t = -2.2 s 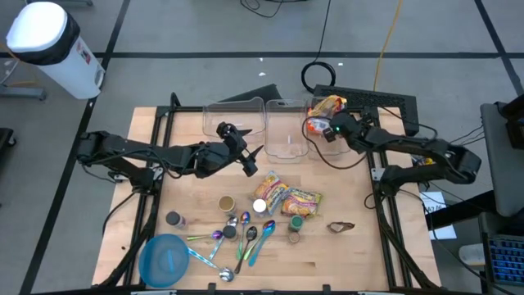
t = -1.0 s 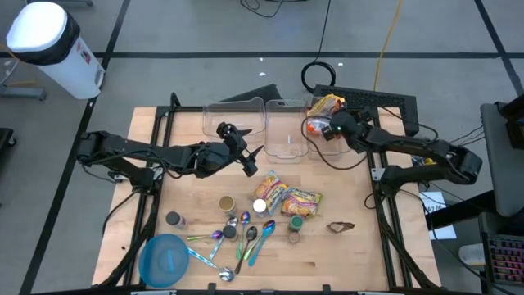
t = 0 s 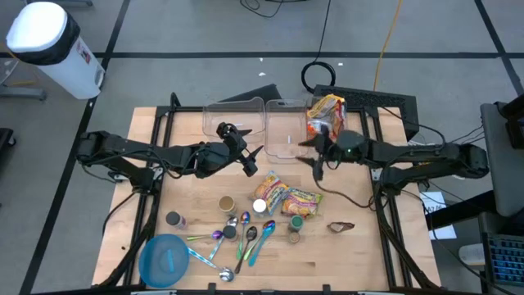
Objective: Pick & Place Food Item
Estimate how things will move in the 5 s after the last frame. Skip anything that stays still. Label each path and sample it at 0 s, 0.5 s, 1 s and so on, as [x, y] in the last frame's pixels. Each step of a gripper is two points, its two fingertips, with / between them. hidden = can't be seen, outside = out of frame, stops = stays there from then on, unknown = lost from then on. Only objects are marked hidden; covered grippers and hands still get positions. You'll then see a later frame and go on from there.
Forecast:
white-capped spice bottle: [260, 208] [260, 208] [260, 208] [260, 208] [256, 211] [252, 213] [250, 214] [250, 211] [250, 206] stops
robot's left gripper: [252, 130]/[263, 145] [255, 135]/[265, 150] [265, 169]/[268, 185] [274, 182]/[275, 198] [270, 185]/[271, 200] [263, 185]/[264, 200] [269, 187]/[267, 203] [270, 177]/[270, 193] [272, 181]/[270, 198] [272, 189]/[269, 206] [273, 186]/[271, 202]
robot's right gripper: [295, 158]/[298, 146] [292, 178]/[290, 165] stops

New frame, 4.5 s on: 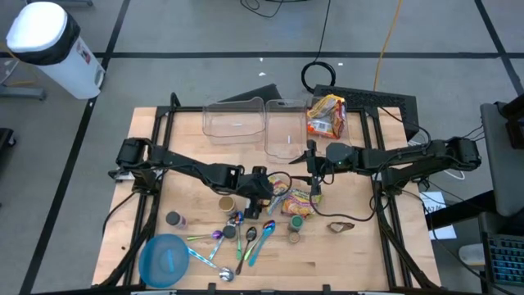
yellow and blue ramen packet: [274, 193] [274, 193] [274, 193] [274, 192] [275, 190] [275, 188] [276, 185] [291, 168] [319, 136] [328, 127] [327, 123]
robot's left gripper: [272, 189]/[269, 206] [273, 186]/[271, 202] [272, 192]/[270, 200] [274, 190]/[273, 193] [275, 189]/[275, 190] [276, 188]/[276, 188] [276, 186]/[276, 187] [271, 162]/[274, 172] [272, 166]/[275, 180] stops
robot's right gripper: [290, 176]/[289, 164] [290, 176]/[289, 164] [290, 176]/[289, 164] [290, 171]/[290, 159] [301, 177]/[299, 165] [292, 192]/[288, 180] [290, 182]/[290, 181] [302, 167]/[302, 167] [329, 127]/[329, 127] [333, 112]/[333, 112] [334, 107]/[334, 107]

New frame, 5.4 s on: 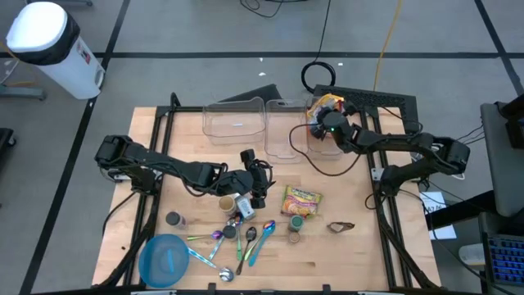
robot's right gripper: [326, 108]/[326, 108] [319, 104]/[328, 98] [319, 101]/[333, 92] [319, 125]/[329, 115] [327, 131]/[339, 123] [332, 135]/[339, 130] [330, 128]/[331, 128] [323, 107]/[323, 107] [325, 102]/[325, 102] [324, 100]/[327, 97] [318, 105]/[329, 94]

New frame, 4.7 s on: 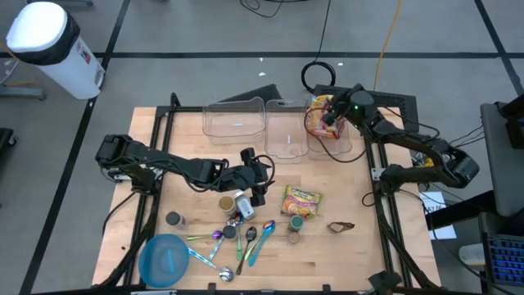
yellow and pink ramen packet: [301, 202] [301, 202] [301, 202] [301, 202] [301, 202] [301, 202] [301, 202] [301, 202] [301, 201] [304, 195] [311, 150]
robot's right gripper: [326, 97]/[334, 90] [307, 133]/[314, 118] [308, 193]/[307, 178] [307, 202]/[306, 189] [308, 202]/[307, 194] [307, 198]/[307, 196] [306, 197]/[306, 193] [304, 200]/[303, 192] [304, 196]/[304, 194] [303, 188]/[303, 188] [318, 142]/[318, 142]

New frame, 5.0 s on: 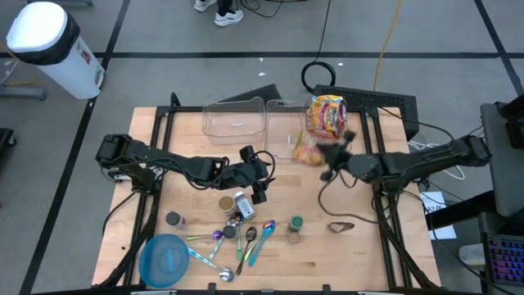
yellow and pink ramen packet: [311, 150] [326, 127] [326, 125] [326, 131] [326, 136] stops
robot's left gripper: [271, 164]/[275, 177] [271, 164]/[275, 177] [271, 164]/[275, 177] [271, 164]/[275, 177] [272, 166]/[275, 180] [273, 169]/[276, 182] [255, 161]/[258, 176] [223, 153]/[227, 167] [213, 153]/[217, 166] stops
robot's right gripper: [318, 142]/[318, 142] [336, 124]/[336, 124] [334, 123]/[334, 123] [323, 130]/[332, 123] [311, 143]/[317, 134] [311, 164]/[312, 153] [311, 170]/[311, 159] [315, 168]/[316, 156] [335, 156]/[337, 145] [338, 149]/[341, 139] [334, 151]/[338, 141]

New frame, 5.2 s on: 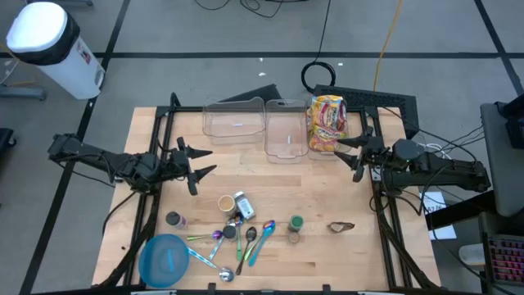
robot's left gripper: [213, 152]/[217, 166] [213, 152]/[217, 165] [213, 152]/[217, 165] [213, 152]/[217, 165] [213, 152]/[217, 165] [213, 152]/[217, 165] [213, 152]/[217, 165] [213, 152]/[217, 165] [213, 152]/[217, 165] [213, 152]/[217, 165] [217, 167]/[217, 181]
robot's right gripper: [334, 151]/[337, 141] [335, 151]/[338, 141] [335, 151]/[338, 141] [335, 151]/[338, 141] [335, 151]/[338, 141] [333, 157]/[335, 146] [343, 227]/[333, 216] [326, 212]/[323, 197] [346, 222]/[342, 207] [349, 231]/[346, 220] [344, 226]/[344, 226]

